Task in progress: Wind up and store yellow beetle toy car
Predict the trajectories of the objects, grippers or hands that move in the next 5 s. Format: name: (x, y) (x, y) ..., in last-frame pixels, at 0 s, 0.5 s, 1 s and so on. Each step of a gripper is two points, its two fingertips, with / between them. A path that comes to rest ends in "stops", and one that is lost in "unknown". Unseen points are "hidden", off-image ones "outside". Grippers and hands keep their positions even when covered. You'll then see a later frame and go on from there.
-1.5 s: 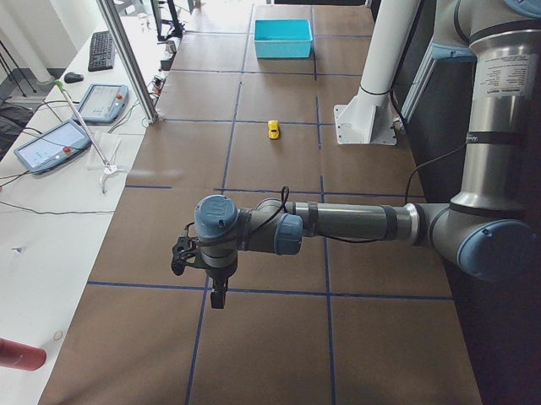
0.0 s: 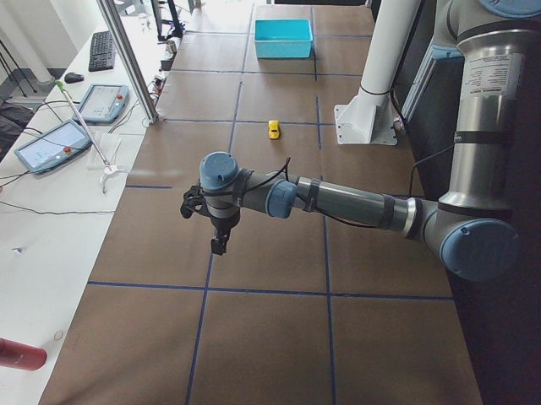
robot's left gripper: (223, 250)/(233, 224) (223, 202)/(239, 183) (236, 151)/(254, 138) (253, 117)/(271, 108) (259, 99)/(278, 91) (255, 102)/(275, 100) (257, 113)/(276, 114) (258, 116)/(276, 117) (264, 116)/(282, 117) (264, 120)/(283, 122) (264, 123)/(282, 125)

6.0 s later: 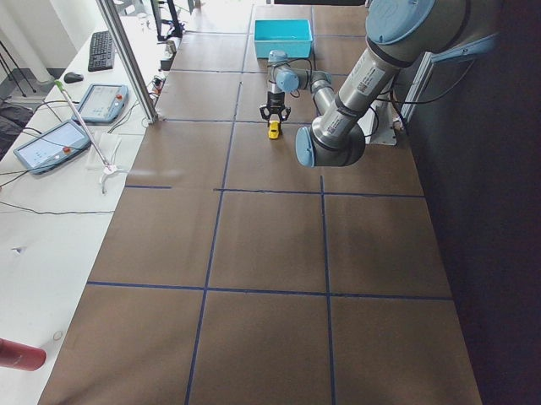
yellow beetle toy car: (274, 129) (271, 121) (268, 114) (267, 109) (268, 113) (269, 117) (268, 118) (268, 119) (268, 120) stops
robot's left gripper: (268, 126)/(280, 127) (266, 119)/(276, 120) (259, 106)/(270, 107) (261, 106)/(271, 106) (263, 110)/(273, 110) (264, 113)/(273, 113) (263, 114)/(273, 114) (263, 114)/(273, 114) (263, 116)/(273, 116) stops

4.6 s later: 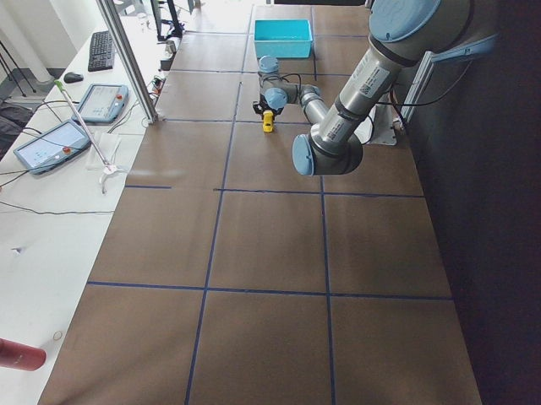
yellow beetle toy car: (268, 122) (269, 124) (269, 126) (270, 128) (270, 130) (270, 132) (270, 135) (270, 137) stops
robot's left gripper: (263, 118)/(273, 118) (264, 120)/(274, 120) (265, 122)/(275, 122) (265, 124)/(275, 124) (265, 126)/(275, 126) (266, 128)/(276, 129) (267, 131)/(277, 131) (266, 134)/(276, 134) stops

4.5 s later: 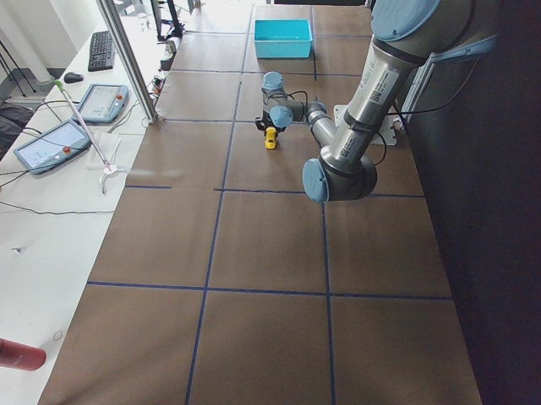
yellow beetle toy car: (270, 138) (271, 140) (271, 141) (272, 135) (273, 106) (274, 78) (275, 64) stops
robot's left gripper: (266, 135)/(276, 135) (266, 136)/(276, 136) (267, 139)/(277, 139) (265, 138)/(279, 139) (263, 137)/(281, 138) (262, 137)/(281, 138) (259, 137)/(278, 138) (253, 137)/(273, 138) (237, 141)/(258, 141) (224, 158)/(246, 154) (216, 185)/(238, 176)

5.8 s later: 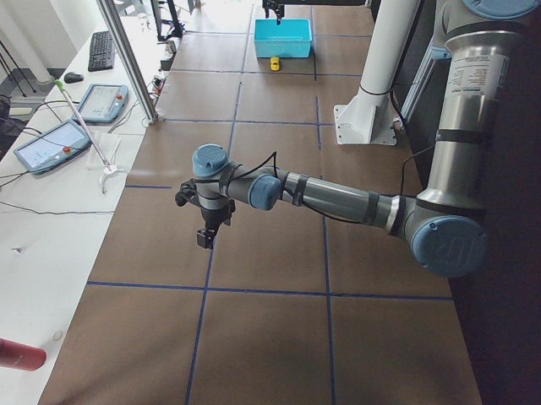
yellow beetle toy car: (275, 64) (275, 64) (275, 64) (275, 64) (275, 64) (275, 64) (275, 64) (274, 64) (274, 63) (274, 63) (273, 53)
robot's left gripper: (212, 247)/(227, 225) (218, 292)/(226, 263) (218, 304)/(223, 272) (217, 306)/(221, 274) (218, 307)/(221, 276) stops
robot's right gripper: (277, 24)/(266, 18) (284, 43)/(269, 39) (285, 53)/(269, 51) (287, 62)/(272, 61) (286, 61)/(271, 61) (284, 59)/(268, 59) (283, 59)/(268, 60) (283, 60)/(268, 61) (280, 62)/(268, 63) (277, 63)/(270, 63) (275, 55)/(267, 55)

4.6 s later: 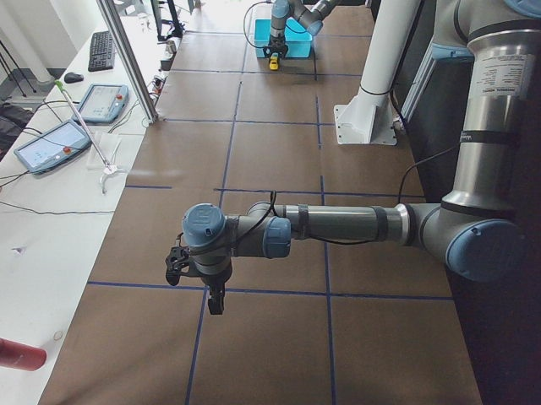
yellow beetle toy car: (274, 62) (273, 49) (275, 35) (278, 31) (280, 33) (282, 35) hidden hidden hidden hidden hidden
robot's right gripper: (276, 62)/(269, 62) (275, 51)/(267, 51) (278, 35)/(270, 34) (286, 26)/(278, 26) (287, 29)/(279, 29) (284, 37)/(277, 37) (284, 41)/(277, 41) (286, 41)/(276, 41) (289, 34)/(274, 34) (286, 14)/(272, 11) outside

